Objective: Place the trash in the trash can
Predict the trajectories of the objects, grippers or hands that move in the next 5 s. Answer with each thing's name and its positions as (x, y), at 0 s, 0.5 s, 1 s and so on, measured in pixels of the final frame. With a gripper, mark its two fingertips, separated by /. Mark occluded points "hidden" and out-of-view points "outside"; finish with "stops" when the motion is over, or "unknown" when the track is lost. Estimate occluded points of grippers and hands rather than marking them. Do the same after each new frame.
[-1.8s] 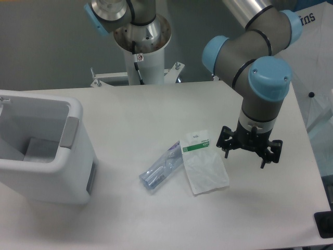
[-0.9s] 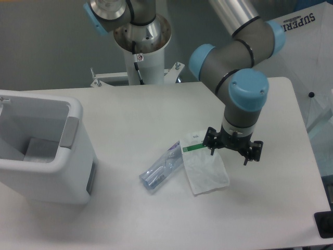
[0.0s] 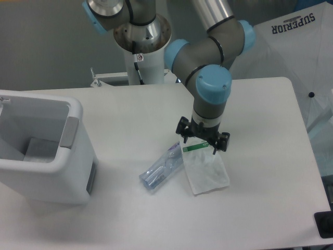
white pouch with green stripe: (203, 164) (203, 164) (203, 164) (204, 165) (207, 169) (209, 173) (201, 179) (196, 189) (166, 189) (99, 156) (40, 118)
gripper: (214, 152)/(186, 143) (205, 143)/(184, 126) (205, 141)/(187, 124) (202, 142)/(191, 131) (196, 138)/(196, 138) (199, 141)/(199, 141) (209, 148)/(209, 148) (206, 159)/(206, 159) (170, 151)/(170, 151) (105, 114)/(105, 114) (37, 72)/(37, 72)

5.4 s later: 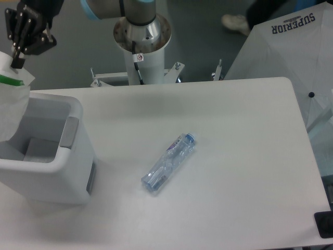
white pouch with green stripe: (9, 97) (20, 108) (35, 121) (39, 144) (41, 154) stops
gripper: (12, 64)/(12, 64) (22, 80)/(16, 75) (36, 86)/(10, 63) (101, 101)/(66, 83) (165, 138)/(129, 123) (186, 167)/(154, 156) (181, 179)/(152, 168) (173, 181)/(146, 170) (170, 184)/(143, 172) (166, 186)/(142, 173) (164, 185)/(145, 175)

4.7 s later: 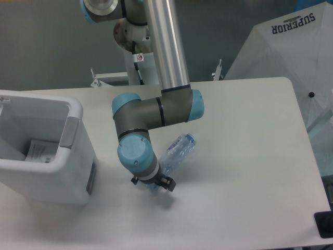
clear plastic bottle: (169, 163) (166, 162) (163, 171) (147, 185) (126, 191) (84, 169) (49, 149) (37, 142) (25, 134) hidden hidden
gripper: (166, 186)/(143, 173) (160, 185)/(150, 179) (160, 190)/(150, 185) (155, 201)/(142, 197) (133, 208)/(117, 202) (92, 188)/(74, 178) (43, 150)/(24, 136) outside outside (21, 140)/outside (87, 145)/(52, 117)

